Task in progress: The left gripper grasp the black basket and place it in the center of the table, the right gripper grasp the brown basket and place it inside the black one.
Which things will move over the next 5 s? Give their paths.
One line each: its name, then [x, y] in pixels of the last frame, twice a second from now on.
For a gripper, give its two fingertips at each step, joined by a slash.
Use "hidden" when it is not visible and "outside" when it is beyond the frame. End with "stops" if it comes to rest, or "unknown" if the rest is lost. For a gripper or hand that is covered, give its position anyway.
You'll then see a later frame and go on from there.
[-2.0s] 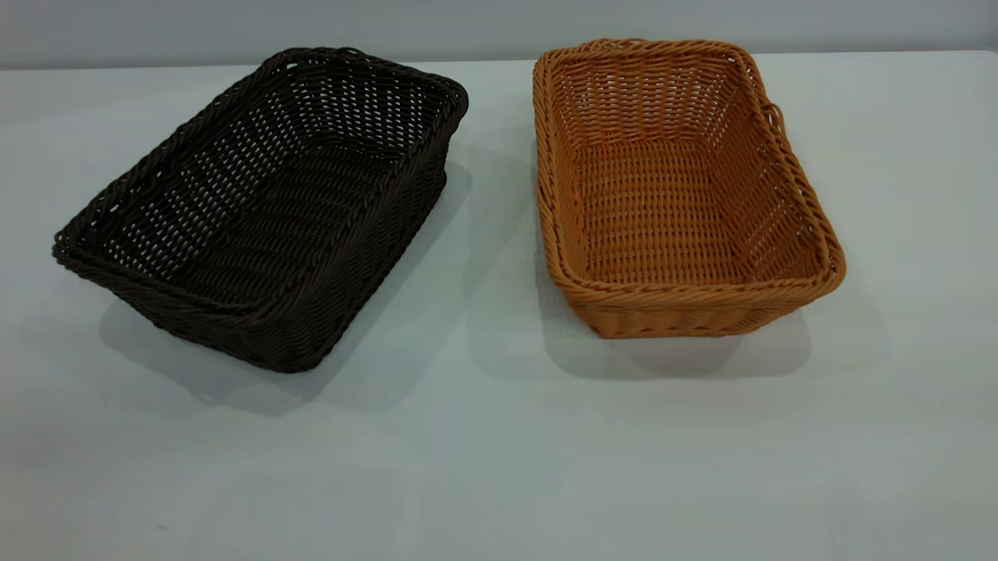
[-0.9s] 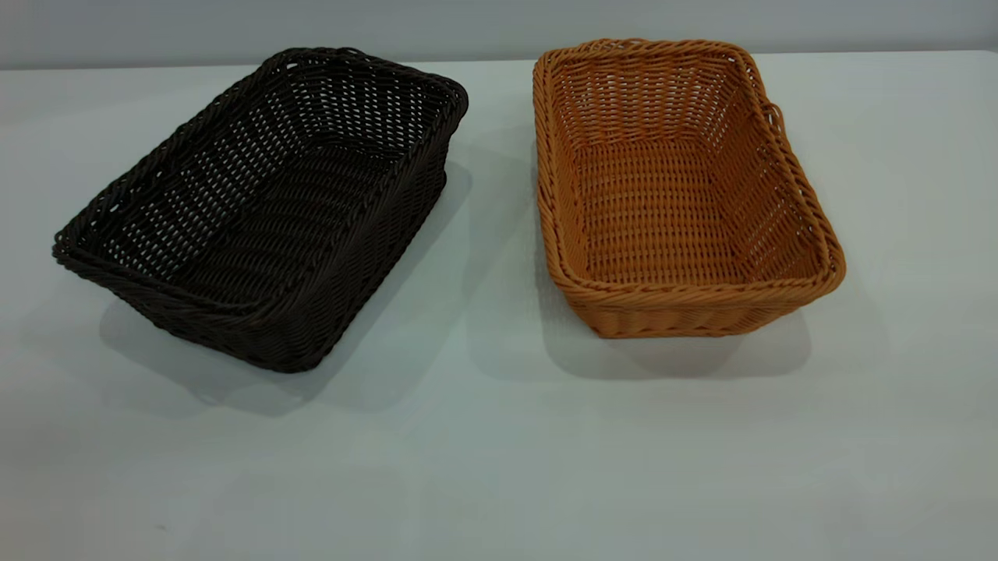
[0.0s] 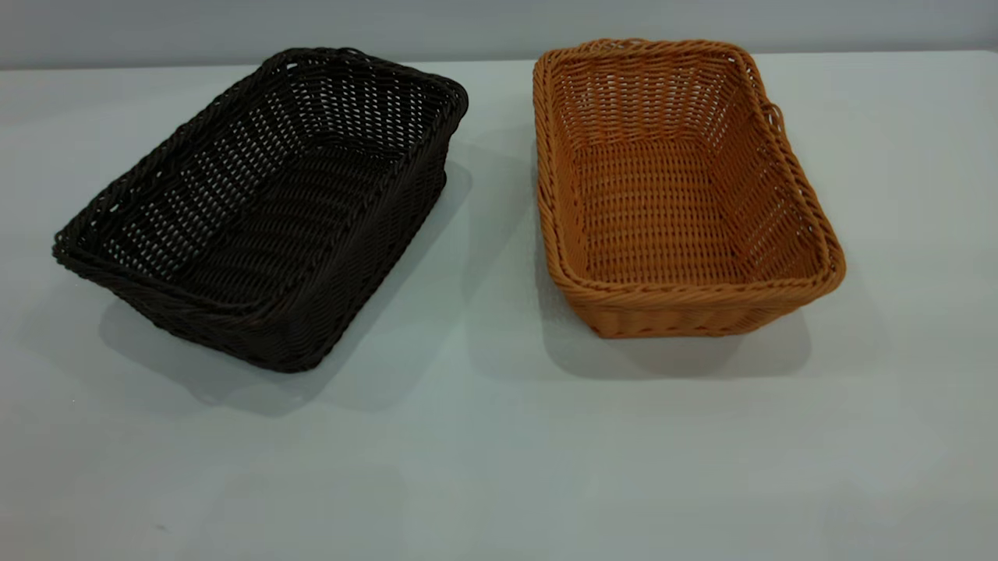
black wicker basket: [267, 207] [267, 207] [267, 207] [270, 207] [274, 206] [277, 206] [276, 175] [269, 154] [265, 153] [321, 202] [448, 246]
brown wicker basket: [680, 189] [680, 189] [680, 189] [680, 189] [680, 189] [680, 189] [680, 189] [670, 176] [643, 142] [783, 20] [798, 0]
robot's left gripper: outside outside [42, 33]/[112, 45] [172, 119]/[224, 133] [191, 143]/[232, 156] [216, 179]/[228, 183] [209, 114]/[216, 116] [208, 106]/[215, 108] [206, 100]/[213, 103] [297, 124]/[301, 130] [468, 161]/[468, 169]
robot's right gripper: outside outside outside outside [945, 105]/outside [797, 190]/[866, 245] [727, 243]/[776, 307] [696, 286]/[724, 336] [739, 228]/[743, 237] [857, 89]/[858, 99] [877, 47]/[879, 56]

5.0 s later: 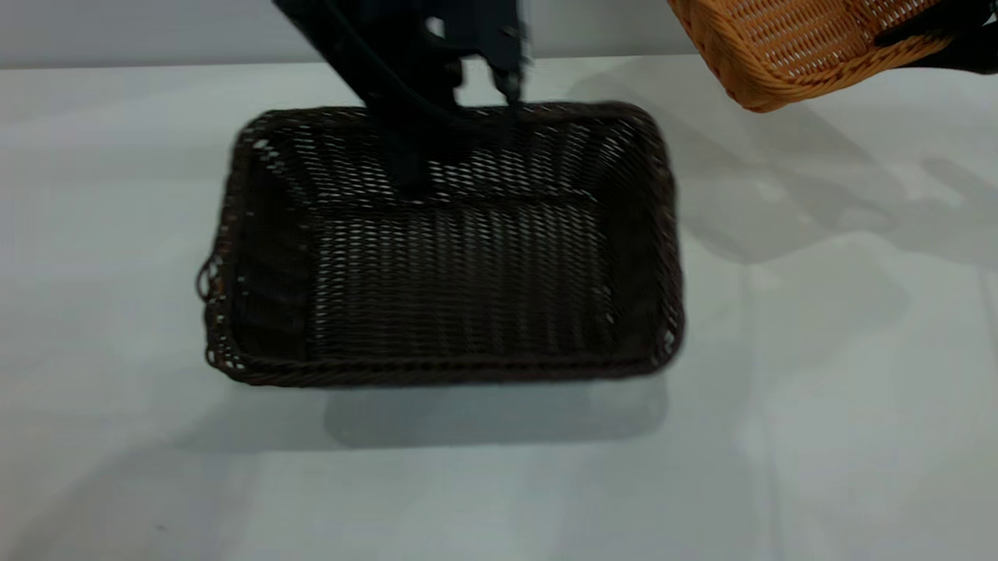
black wicker basket: [448, 246] [471, 263] [477, 279] [477, 280] [477, 280] [476, 282] [476, 288] [492, 289] [507, 286] stops
brown wicker basket: [798, 0] [795, 0] [788, 0] [773, 6] [603, 111] [496, 185] [481, 213] [500, 221] [513, 220] stops
robot's left gripper: [468, 161]/[468, 169] [499, 164]/[498, 187] [489, 95]/[502, 154] outside outside outside outside outside outside outside outside
robot's right gripper: [877, 47]/[879, 56] [875, 43]/[877, 53] [872, 47]/[874, 57] [908, 36]/[912, 45] [745, 115]/[753, 123] [697, 174]/[706, 179] [685, 209]/[694, 213] [691, 229]/[704, 234] [701, 176]/[728, 181] [674, 138]/[724, 146] outside

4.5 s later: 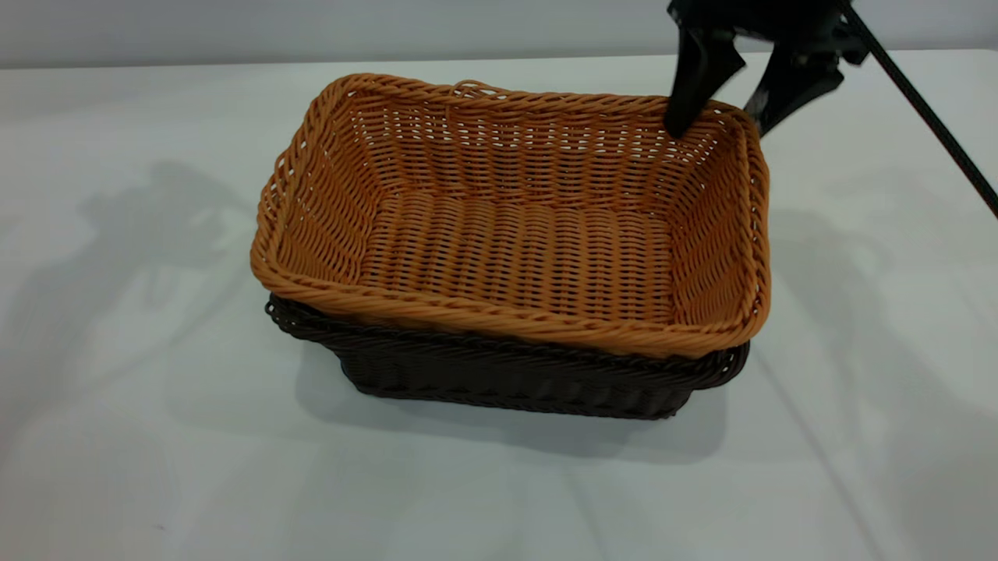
robot's right gripper: [673, 134]/[724, 143] outside outside outside outside outside outside outside outside outside outside

